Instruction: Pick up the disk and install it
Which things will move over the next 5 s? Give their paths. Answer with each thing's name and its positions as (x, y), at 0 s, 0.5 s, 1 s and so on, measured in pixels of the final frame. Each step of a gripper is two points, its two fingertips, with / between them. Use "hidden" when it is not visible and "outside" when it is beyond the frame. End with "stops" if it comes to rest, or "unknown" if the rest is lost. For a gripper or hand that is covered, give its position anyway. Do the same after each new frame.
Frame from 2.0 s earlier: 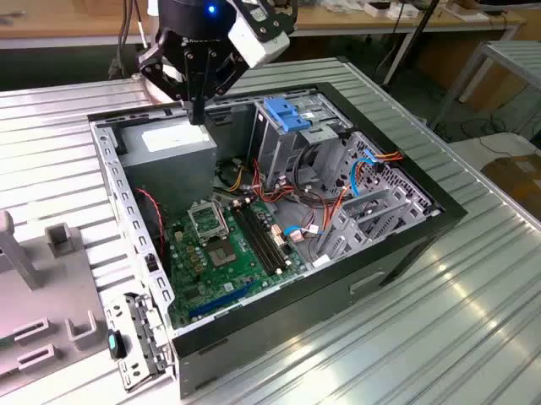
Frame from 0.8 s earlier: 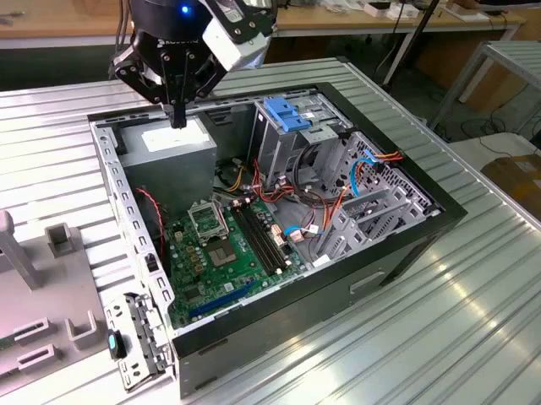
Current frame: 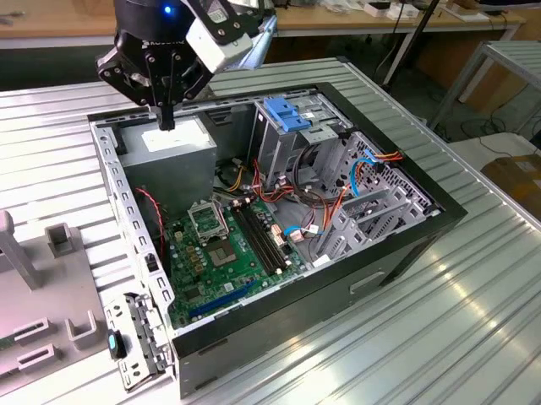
gripper: (167, 127)/(167, 127) (158, 129)/(158, 129) (151, 130)/(150, 130) (142, 131)/(142, 132) (137, 132)/(136, 133) (126, 135)/(126, 135) (120, 136)/(119, 136) (103, 136)/(102, 136) (71, 136)/(70, 136) (38, 138)/(37, 139) (9, 143)/(8, 143)

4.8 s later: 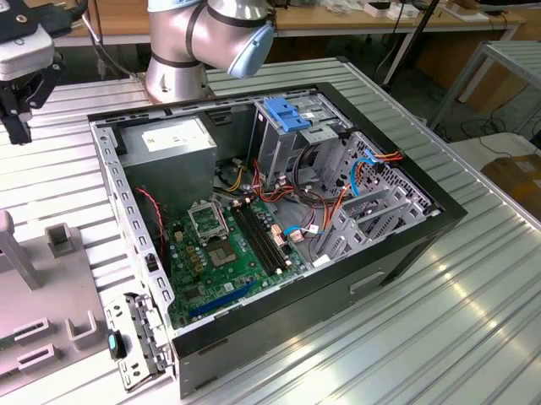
gripper: (21, 141)/(21, 141) outside outside outside outside outside outside outside outside stops

